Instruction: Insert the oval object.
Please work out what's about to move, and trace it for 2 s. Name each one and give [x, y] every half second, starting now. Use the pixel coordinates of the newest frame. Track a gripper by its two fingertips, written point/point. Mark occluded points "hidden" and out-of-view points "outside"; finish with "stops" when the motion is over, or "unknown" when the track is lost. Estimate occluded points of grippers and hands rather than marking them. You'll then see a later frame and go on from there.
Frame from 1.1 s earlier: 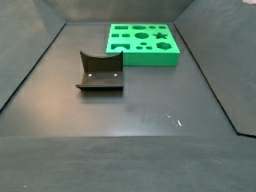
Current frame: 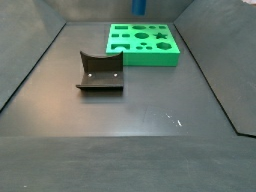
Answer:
blue oval peg: [139, 5] [141, 11] [140, 16] [137, 21] [136, 24]
robot gripper: outside [134, 8]/[151, 9] [132, 13]/[148, 14] [129, 19]/[145, 19] [129, 22]/[145, 23]

